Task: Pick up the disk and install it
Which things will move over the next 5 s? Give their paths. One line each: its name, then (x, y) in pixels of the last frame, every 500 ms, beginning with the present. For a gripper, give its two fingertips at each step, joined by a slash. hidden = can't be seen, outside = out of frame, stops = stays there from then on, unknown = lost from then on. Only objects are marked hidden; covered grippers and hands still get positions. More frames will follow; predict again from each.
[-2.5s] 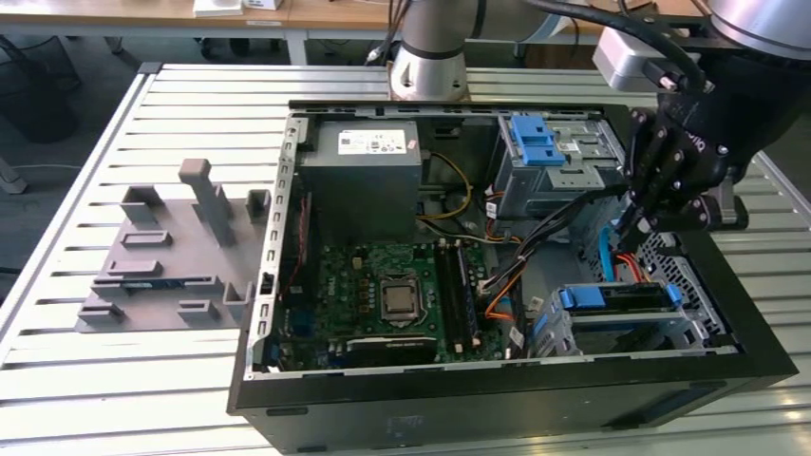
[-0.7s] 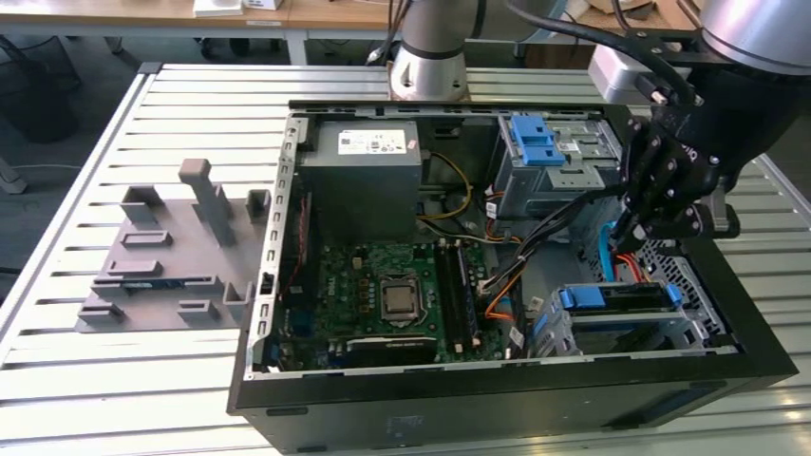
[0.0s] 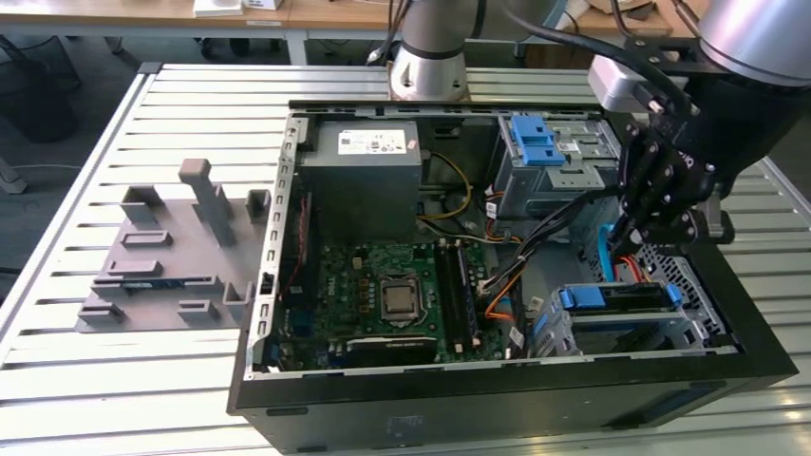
gripper: (621, 242)/(624, 248) (623, 251)/(625, 256) (623, 256)/(625, 262) (622, 257)/(625, 263) (622, 263)/(624, 268) (621, 266)/(623, 271) (619, 264)/(621, 269) (621, 270)/(623, 276) (621, 273)/(623, 279) stops

